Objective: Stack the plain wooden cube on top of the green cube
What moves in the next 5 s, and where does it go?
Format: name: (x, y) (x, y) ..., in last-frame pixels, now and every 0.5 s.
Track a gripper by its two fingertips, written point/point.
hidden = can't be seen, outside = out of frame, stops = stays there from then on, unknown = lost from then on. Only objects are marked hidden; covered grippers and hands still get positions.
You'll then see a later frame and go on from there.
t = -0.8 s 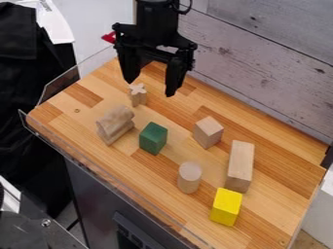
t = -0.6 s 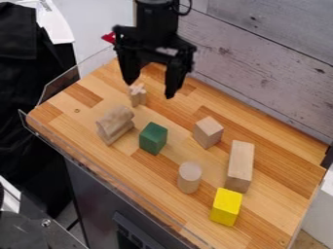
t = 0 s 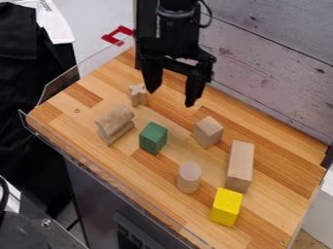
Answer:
plain wooden cube: (208, 132) (208, 132) (208, 132) (208, 132) (208, 132) (208, 132) (208, 132) (209, 133) (210, 134) (198, 114) (169, 95)
black robot gripper: (151, 93)/(189, 107) (165, 99)/(201, 116) (174, 106)/(208, 123) (175, 111)/(209, 129) (177, 116)/(210, 135) (181, 117)/(213, 136) (184, 120)/(215, 138) (188, 125)/(214, 141) (192, 131)/(213, 144) (178, 111)/(201, 124) (146, 93)/(170, 105)

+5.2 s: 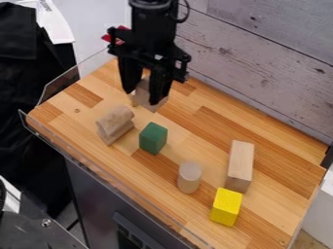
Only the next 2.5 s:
plain wooden cube: (151, 94) (151, 109) (153, 116) (153, 121) (152, 124) (151, 125)
black robot gripper: (128, 93)/(153, 105) (129, 108)/(153, 120) (130, 115)/(154, 125) (131, 120)/(155, 130) (130, 124)/(153, 133) (121, 113)/(157, 125)

